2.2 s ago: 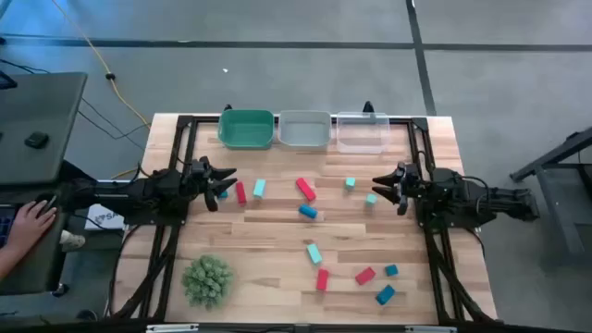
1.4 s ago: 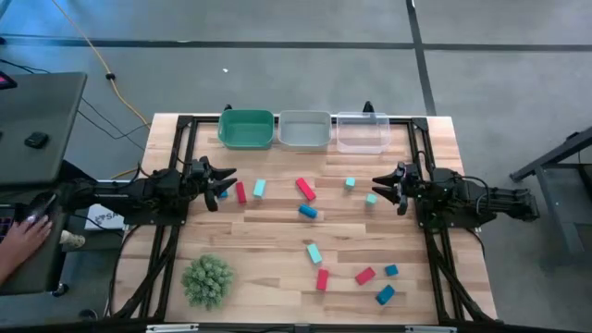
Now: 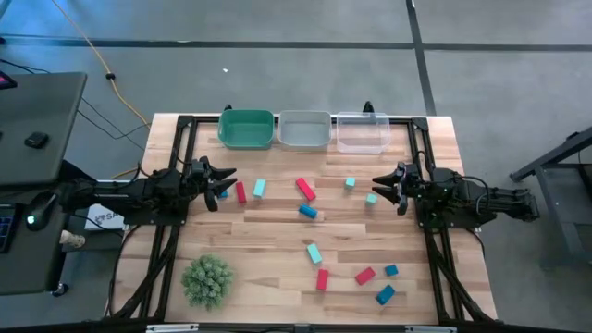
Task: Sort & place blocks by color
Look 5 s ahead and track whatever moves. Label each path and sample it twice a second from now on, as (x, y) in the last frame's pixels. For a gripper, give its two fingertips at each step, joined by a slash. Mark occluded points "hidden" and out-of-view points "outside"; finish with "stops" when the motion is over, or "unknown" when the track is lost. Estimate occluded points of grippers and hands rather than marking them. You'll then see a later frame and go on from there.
robot's left gripper: (236, 174)/(238, 179) (236, 174)/(238, 179) (236, 174)/(238, 179) (236, 174)/(238, 179) (236, 174)/(238, 179) (233, 166)/(235, 171) (224, 148)/(225, 154) (236, 149)/(241, 152) (250, 170)/(257, 172) (254, 182)/(261, 184) (256, 187)/(264, 189)

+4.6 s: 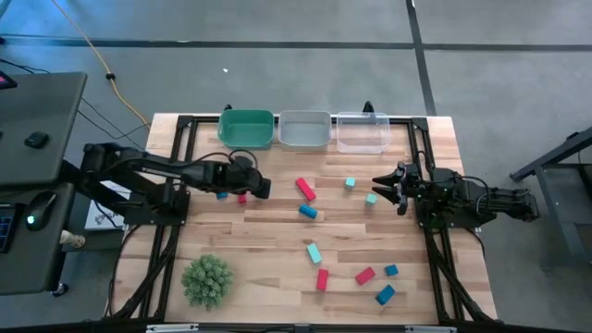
light teal rectangular block: hidden hidden hidden hidden hidden hidden hidden (284, 201) (285, 196) (285, 191) (286, 188)
robot's left gripper: (256, 183)/(263, 184) (256, 188)/(263, 191) (256, 191)/(263, 194) (259, 191)/(263, 192) (262, 193)/(263, 194) (264, 197)/(265, 198) (276, 202)/(277, 203) (288, 208)/(288, 209) (293, 201)/(294, 203) (289, 194)/(289, 196) (283, 191)/(283, 193)
robot's right gripper: (372, 188)/(372, 181) (372, 188)/(372, 180) (372, 188)/(372, 181) (372, 188)/(372, 181) (372, 188)/(372, 181) (372, 188)/(372, 181) (372, 188)/(372, 181) (372, 187)/(372, 181) (383, 171)/(380, 167) (401, 157)/(395, 152) (363, 158)/(361, 156)

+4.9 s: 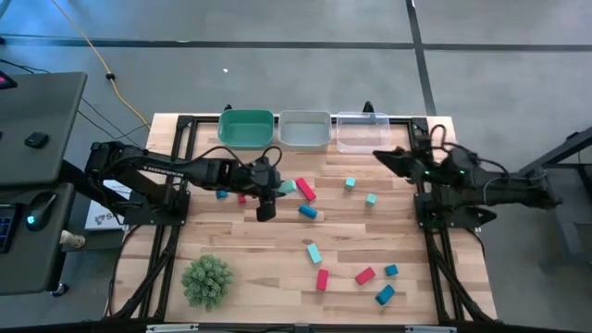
light teal rectangular block: (286, 188) (285, 188) (285, 188) (286, 192) (286, 195) (288, 192) (290, 189) (290, 186) (290, 185) (291, 185) (299, 177)
robot's right gripper: (373, 156)/(370, 153) (330, 171)/(331, 171) (314, 186)/(317, 186) (305, 190)/(309, 190) (297, 191)/(302, 194) (292, 186)/(299, 189) (291, 184)/(298, 187) (291, 184)/(298, 187) (292, 183)/(295, 184) (292, 183)/(295, 184) (297, 179)/(301, 180)

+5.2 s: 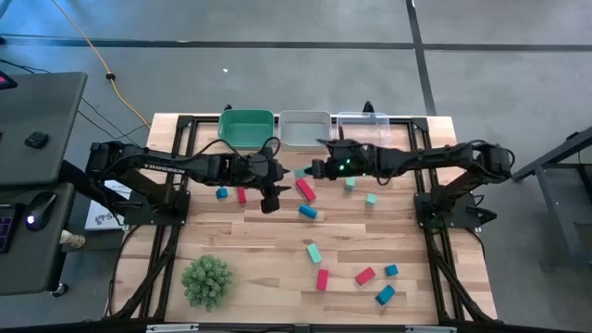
light teal rectangular block: (303, 171) hidden hidden hidden hidden hidden (362, 140) stops
robot's left gripper: (290, 176)/(291, 186) (286, 157)/(289, 166) (284, 144)/(288, 151) (289, 137)/(294, 144) (289, 136)/(294, 144) (286, 138)/(291, 145) (284, 139)/(290, 147) stops
robot's right gripper: (306, 169)/(310, 169) (333, 137)/(338, 136) (354, 123)/(359, 121) (357, 135)/(362, 133) (359, 142)/(364, 139) (357, 141)/(366, 135) (358, 136)/(368, 130) (353, 157)/(362, 150) (348, 193)/(356, 184) (352, 229)/(359, 218) (363, 256)/(362, 241)

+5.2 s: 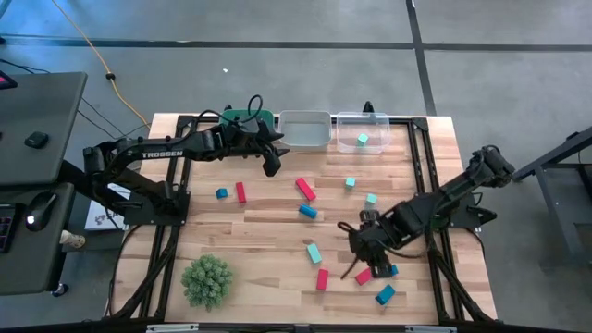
robot's left gripper: (285, 140)/(289, 150) (285, 141)/(290, 150) (283, 144)/(288, 153) (283, 144)/(288, 153) (283, 144)/(288, 153) (280, 147)/(285, 155) (283, 159)/(287, 166) (283, 163)/(288, 168) (283, 163)/(289, 166) stops
robot's right gripper: (366, 260)/(362, 245) (371, 275)/(365, 259) (370, 276)/(364, 262) (373, 280)/(367, 267) (372, 278)/(369, 271) (366, 275)/(365, 268) (343, 250)/(345, 244) (322, 213)/(325, 207) (317, 187)/(319, 181) (308, 176)/(309, 169) (298, 172)/(299, 165)

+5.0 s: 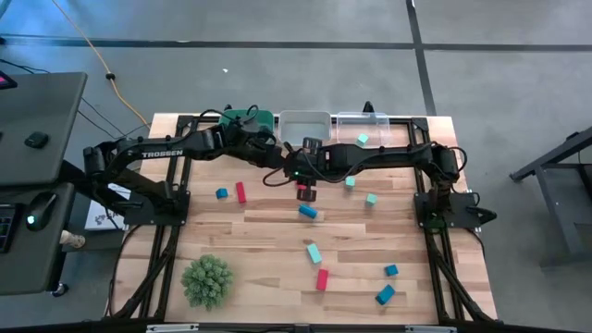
robot's left gripper: (287, 163)/(292, 164) (288, 163)/(291, 164) (290, 162)/(290, 162) (290, 160)/(290, 160) (283, 140)/(283, 140) (261, 123)/(261, 123) (254, 134)/(254, 134) (253, 140)/(253, 140) (252, 139)/(253, 140) (251, 139)/(255, 141) (253, 140)/(259, 142)
robot's right gripper: (298, 172)/(299, 165) (294, 169)/(295, 162) (294, 169)/(296, 162) (294, 167)/(296, 157) (301, 162)/(305, 147) (299, 146)/(304, 131) (295, 131)/(304, 118) (295, 131)/(304, 118) (296, 140)/(305, 128) (302, 166)/(311, 157) (314, 192)/(323, 181)

